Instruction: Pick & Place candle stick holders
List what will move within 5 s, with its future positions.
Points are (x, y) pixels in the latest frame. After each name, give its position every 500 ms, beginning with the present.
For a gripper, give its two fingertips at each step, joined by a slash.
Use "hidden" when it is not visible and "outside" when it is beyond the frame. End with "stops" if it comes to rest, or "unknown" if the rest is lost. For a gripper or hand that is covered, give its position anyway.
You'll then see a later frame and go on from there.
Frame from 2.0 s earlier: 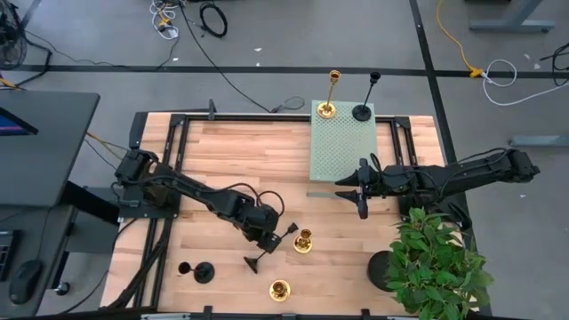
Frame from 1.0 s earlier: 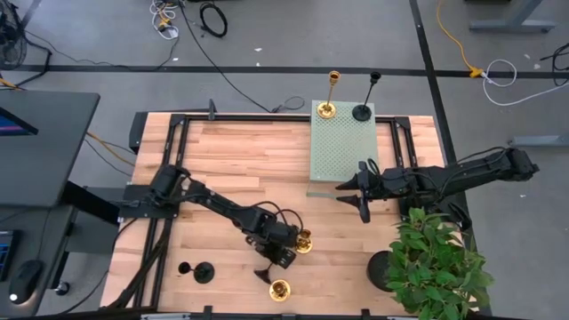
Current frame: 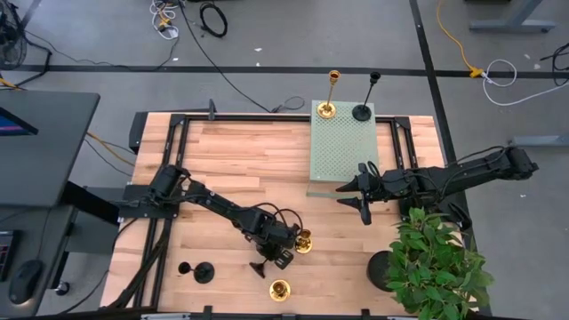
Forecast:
black candlestick holder: (276, 249) (268, 224) (276, 195) (300, 176) (306, 169) (309, 165) (306, 169) (305, 172) (307, 172) (319, 170) (340, 163)
robot's left gripper: (273, 257)/(273, 257) (266, 230)/(266, 230) (278, 198)/(278, 198) (307, 182)/(308, 182) (315, 172)/(315, 172) (316, 172)/(316, 172) (316, 173)/(316, 174) (316, 173)/(316, 175) (316, 172)/(316, 174) (316, 167)/(316, 176) (316, 167)/(316, 176)
robot's right gripper: (336, 201)/(336, 191) (336, 201)/(336, 191) (335, 199)/(334, 189) (334, 189)/(333, 179) (337, 173)/(338, 162) (323, 166)/(324, 156) (307, 165)/(308, 154) (300, 163)/(301, 161) (299, 165)/(299, 165) (313, 163)/(313, 163) (332, 153)/(332, 152)

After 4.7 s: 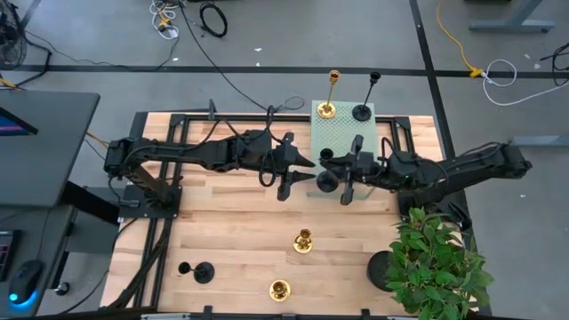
black candlestick holder: (327, 170) (349, 158) (364, 145) (373, 134) (372, 129) stops
robot's left gripper: (316, 167)/(316, 176) (316, 167)/(316, 176) (316, 167)/(316, 176) (316, 167)/(316, 176) (316, 167)/(316, 176) (316, 167)/(316, 176) (316, 167)/(316, 176) (316, 167)/(316, 176) (316, 167)/(316, 176) (313, 171)/(313, 180) (302, 181)/(301, 190)
robot's right gripper: (320, 162)/(320, 161) (343, 148)/(343, 148) (365, 132)/(365, 132) (372, 120)/(372, 120) (369, 116)/(369, 116) (369, 116)/(369, 116) (366, 119)/(369, 115) (364, 121)/(370, 115) (365, 123)/(372, 116) (367, 129)/(374, 121) (368, 143)/(372, 134)

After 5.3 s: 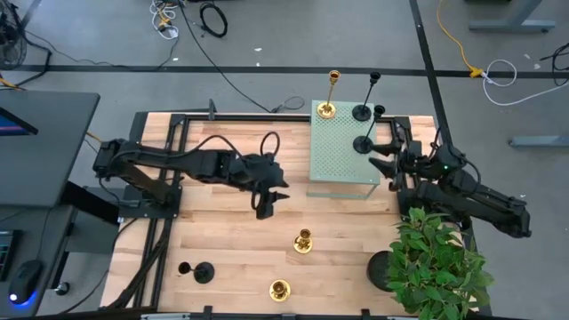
gold candlestick holder: (303, 241) (303, 241) (303, 241) (303, 241) (303, 241) (303, 241) (304, 241) (303, 235) (301, 204) (304, 164) (313, 140)
robot's left gripper: (289, 189)/(289, 198) (284, 207)/(284, 217) (288, 227)/(287, 236) (298, 235)/(298, 243) (305, 237)/(304, 245) (308, 237)/(307, 245) (307, 240)/(307, 241) (307, 239)/(307, 239) (303, 200)/(303, 200) (307, 159)/(307, 159) (316, 135)/(316, 135)
robot's right gripper: (367, 158)/(368, 147) (374, 181)/(369, 169) (367, 194)/(361, 181) (366, 198)/(359, 185) (366, 200)/(360, 186) stops

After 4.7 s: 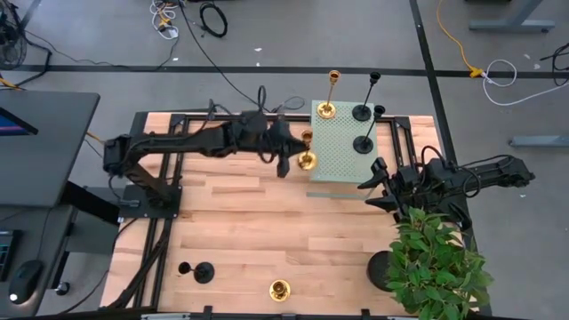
gold candlestick holder: (307, 150) (318, 132) (324, 125) (327, 125) stops
robot's left gripper: (310, 148)/(310, 148) (321, 128)/(321, 128) (330, 122)/(330, 122) (329, 120)/(329, 121) (331, 124)/(331, 124) (332, 123)/(333, 127) (331, 120)/(334, 128) (328, 120)/(330, 130) (309, 121)/(311, 132) (281, 163)/(280, 172) (255, 200)/(252, 210)

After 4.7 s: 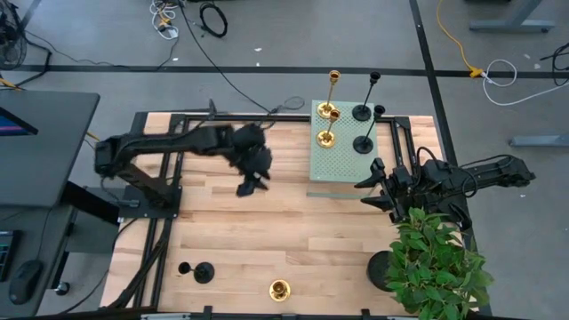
black candlestick holder: (197, 271) (197, 271) (197, 271) (197, 271) (197, 271) (197, 271) (197, 271) (197, 271) (197, 271) (203, 268) (220, 256)
robot's left gripper: (270, 181)/(268, 190) (245, 212)/(241, 222) (221, 229)/(217, 240) (203, 247)/(197, 257) (193, 257)/(186, 267) (199, 266)/(193, 277) (205, 270)/(200, 281) (205, 270)/(200, 281) (203, 273)/(201, 278) (209, 270)/(209, 270) (228, 261)/(228, 261)
robot's right gripper: (360, 200)/(355, 187) (358, 194)/(354, 182) (356, 188)/(354, 176) (355, 183)/(354, 171) stops

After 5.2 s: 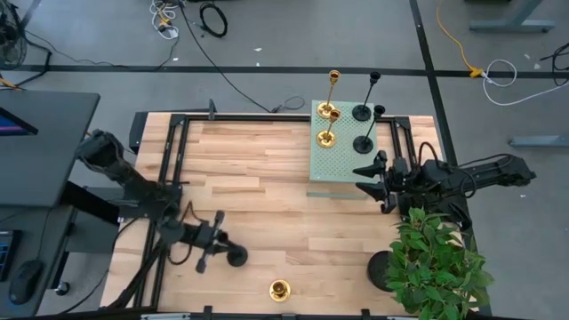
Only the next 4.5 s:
black candlestick holder: (231, 249) (252, 226) (277, 205) (303, 184) (320, 176) (333, 176) (340, 176) stops
robot's left gripper: (240, 250)/(240, 250) (260, 225)/(260, 226) (279, 198)/(279, 198) (309, 180)/(309, 180) (340, 176)/(340, 176) (351, 175)/(351, 176) stops
robot's right gripper: (354, 183)/(353, 171) (352, 185)/(351, 173) (352, 185)/(351, 173) (351, 188)/(350, 176) (350, 190)/(348, 178) (343, 185)/(344, 172) (335, 183)/(336, 171) (336, 177)/(336, 176) (336, 175)/(336, 175) (340, 173)/(340, 173)

